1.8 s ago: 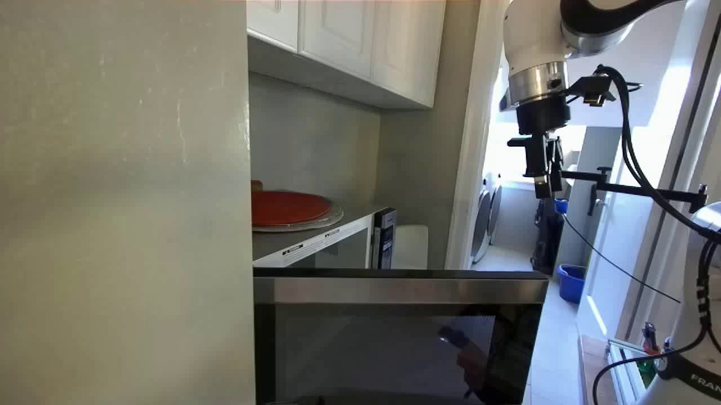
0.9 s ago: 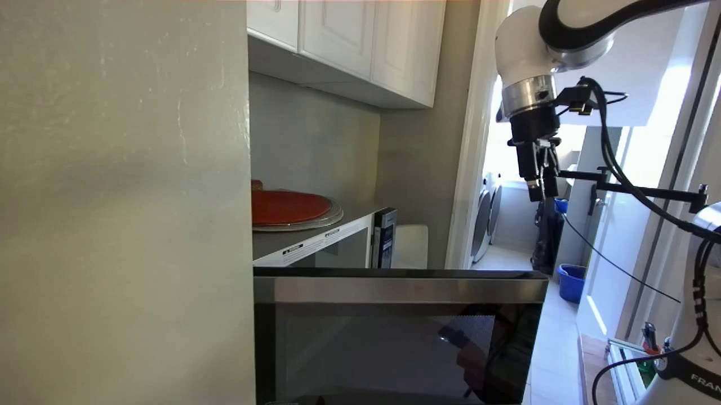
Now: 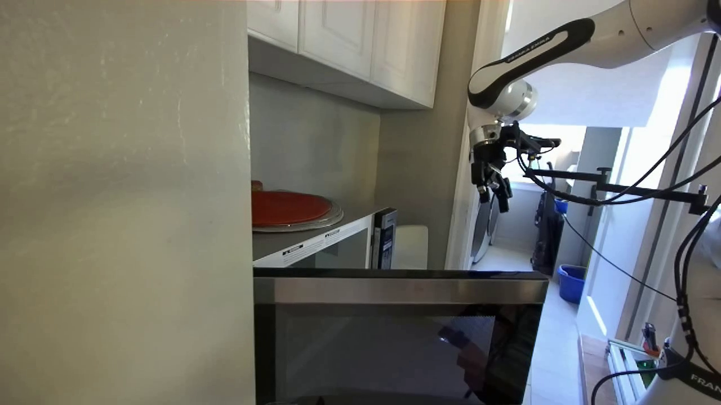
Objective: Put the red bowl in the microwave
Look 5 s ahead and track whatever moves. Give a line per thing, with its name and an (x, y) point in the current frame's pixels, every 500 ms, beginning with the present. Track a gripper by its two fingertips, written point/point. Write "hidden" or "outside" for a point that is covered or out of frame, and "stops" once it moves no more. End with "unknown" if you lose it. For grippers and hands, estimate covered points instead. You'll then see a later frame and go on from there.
gripper: (505, 212)/(487, 204) (492, 220)/(472, 214) (454, 247)/(432, 239) (443, 257)/(422, 246) (434, 251)/(415, 241) (443, 238)/(430, 223) (443, 241)/(430, 226) (446, 254)/(433, 239) (443, 268)/(431, 253) (428, 278)/(415, 264) (428, 281)/(416, 267)

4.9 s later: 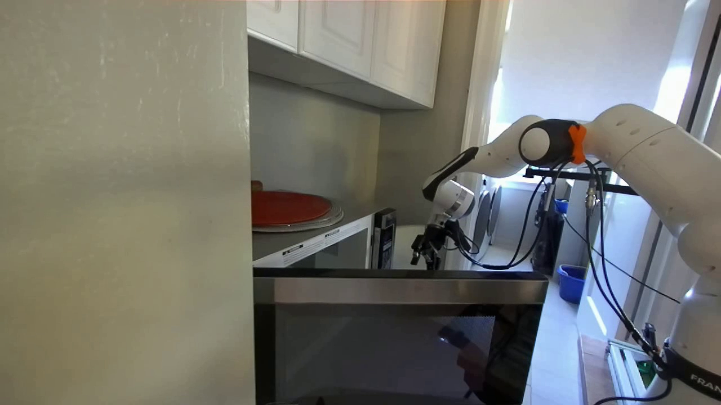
red bowl: hidden hidden hidden hidden hidden (433, 271) (426, 263) (418, 262) (410, 265) (403, 269) (386, 275)
gripper: (428, 280)/(415, 266) (429, 286)/(417, 272) (427, 289)/(420, 281) (426, 286)/(426, 285) (431, 284)/(430, 283) (437, 266)/(437, 265) (434, 254)/(433, 253) (424, 257)/(424, 255) (421, 261)/(421, 260) (421, 261)/(421, 259) (406, 268)/(405, 266)

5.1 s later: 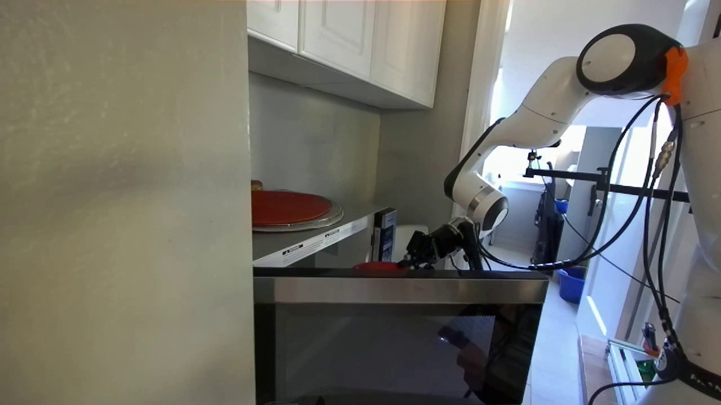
red bowl: (382, 277) (356, 279) (333, 272) (327, 276) hidden hidden hidden hidden hidden hidden hidden
gripper: (402, 271)/(401, 269) (379, 277)/(378, 275) (359, 271)/(358, 269) (358, 272)/(358, 270) (339, 285)/(338, 283) (328, 298)/(328, 296) (329, 302)/(327, 297) (332, 300)/(325, 277) (374, 293)/(364, 259) (445, 303)/(431, 274) (489, 282)/(476, 263)

